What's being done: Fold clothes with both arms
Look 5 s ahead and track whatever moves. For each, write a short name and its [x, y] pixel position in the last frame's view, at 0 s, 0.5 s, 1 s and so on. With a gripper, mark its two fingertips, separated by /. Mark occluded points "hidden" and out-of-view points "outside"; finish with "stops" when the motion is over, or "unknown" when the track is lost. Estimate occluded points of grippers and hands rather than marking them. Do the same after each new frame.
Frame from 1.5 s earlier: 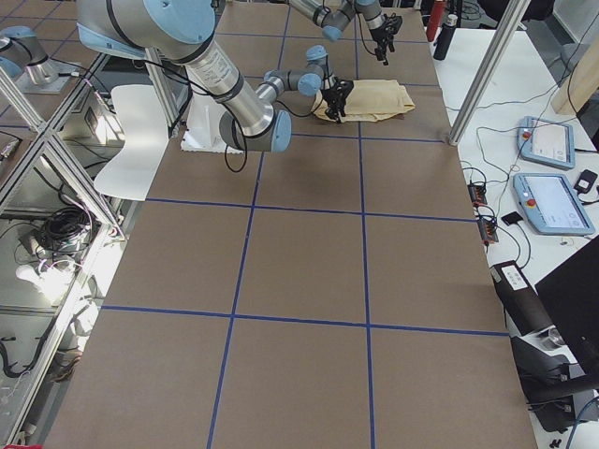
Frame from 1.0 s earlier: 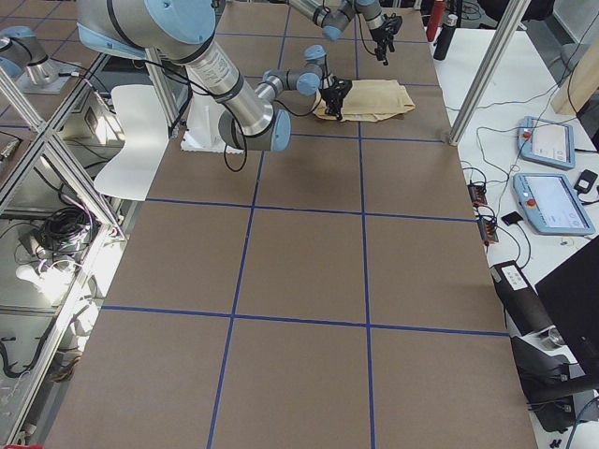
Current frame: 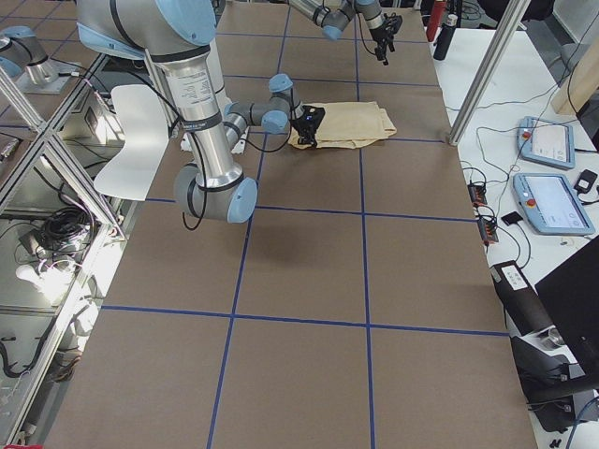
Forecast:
pale yellow shirt: [342, 125] [337, 128] [333, 130] stops
robot's left gripper: [392, 53]/[386, 66] [392, 53]/[386, 66] [392, 53]/[386, 66] [392, 53]/[386, 66] [392, 53]/[386, 66] [392, 53]/[386, 66] [392, 54]/[386, 66] [391, 54]/[385, 66] [378, 55]/[373, 65] [336, 75]/[333, 81] [303, 97]/[302, 103]
robot's right gripper: [315, 146]/[315, 146] [300, 149]/[300, 150] [310, 138]/[305, 149] [305, 129]/[303, 142] [302, 135]/[301, 146] [300, 141]/[301, 151] [301, 148]/[303, 157] [298, 157]/[299, 168] [308, 139]/[307, 154] [312, 128]/[309, 145] [313, 128]/[309, 146]

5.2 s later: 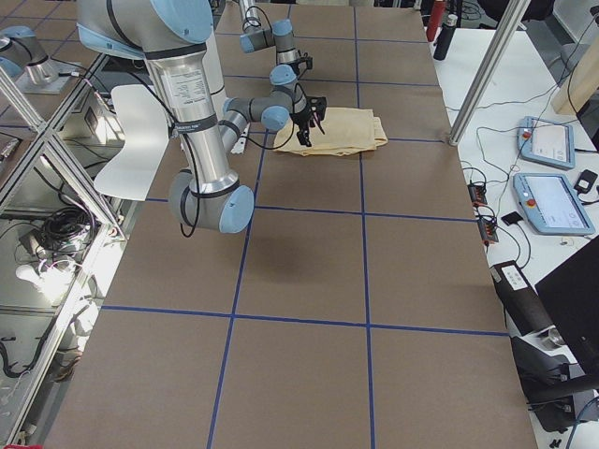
pale yellow shirt: [330, 131] [330, 131] [330, 131] [330, 131] [330, 131] [330, 131] [330, 131] [330, 131] [327, 130] [316, 129] [305, 127]
robot's left gripper: [298, 102]/[297, 107] [294, 106]/[294, 110] [291, 108]/[290, 112] [289, 110]/[289, 112] [289, 111]/[289, 111] [289, 110]/[289, 110] [289, 110]/[289, 110] [289, 110]/[289, 110] [288, 109]/[288, 109] [278, 98]/[277, 99] [267, 88]/[267, 88]
robot's right gripper: [313, 128]/[310, 146] [313, 128]/[310, 146] [314, 129]/[310, 147] [314, 130]/[310, 148] [310, 132]/[305, 149] [306, 141]/[301, 155] [304, 146]/[301, 154] [304, 147]/[303, 151] [302, 148]/[301, 148] [287, 141]/[287, 142] [278, 135]/[277, 136]

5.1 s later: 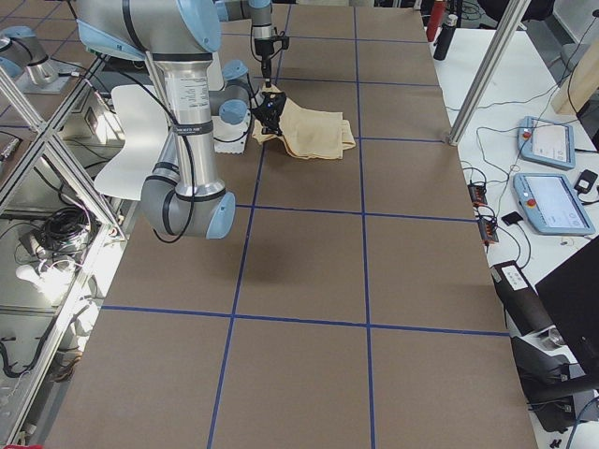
pale yellow shirt: [303, 127] [318, 131] [322, 131] [324, 132] stops
robot's left gripper: [270, 88]/[270, 88] [307, 86]/[307, 86] [338, 95]/[338, 95] [351, 98]/[350, 103] [358, 75]/[353, 86] stops
robot's right gripper: [281, 135]/[281, 135] [310, 130]/[310, 131] [333, 139]/[333, 140] [346, 141]/[343, 148] [339, 120]/[333, 135] [317, 123]/[312, 133] [320, 128]/[319, 132] [336, 132]/[336, 132] [358, 133]/[358, 133] [342, 126]/[339, 132] [335, 126]/[329, 135]

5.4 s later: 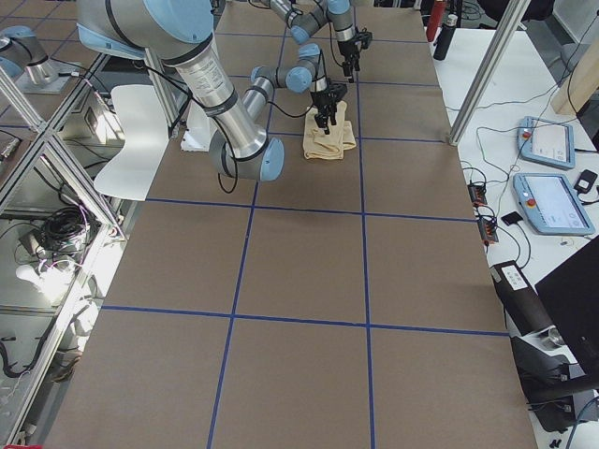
robot's left gripper: [357, 73]/[352, 83] [358, 72]/[352, 83] [358, 72]/[352, 83] [357, 73]/[352, 83] [357, 72]/[352, 83] [359, 56]/[352, 67] [367, 10]/[357, 22] outside outside outside/[324, 1] outside
robot's right gripper: [334, 126]/[327, 134] [326, 127]/[320, 135] [332, 131]/[331, 132] [359, 134]/[359, 134] [365, 132]/[365, 132] [377, 146]/[377, 155] [369, 202]/[376, 225] [326, 271]/[335, 300] [308, 283]/[312, 315] [310, 276]/[313, 308] [307, 282]/[310, 314]

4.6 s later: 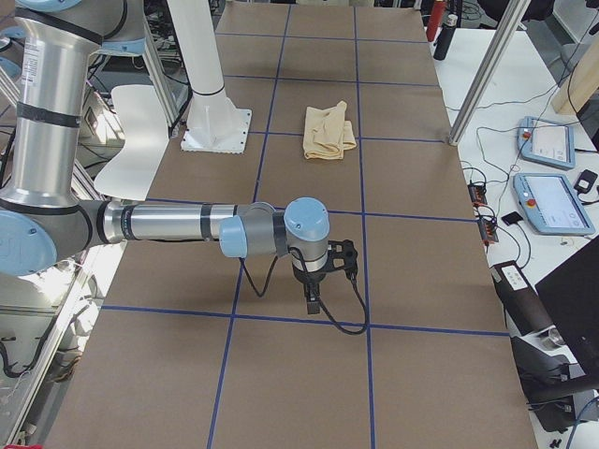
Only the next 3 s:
robot's right gripper: [310, 277]/[313, 308] [307, 282]/[310, 314] [307, 283]/[310, 315] [307, 283]/[309, 315] [307, 285]/[309, 317] [305, 288]/[308, 320] [304, 290]/[307, 322]

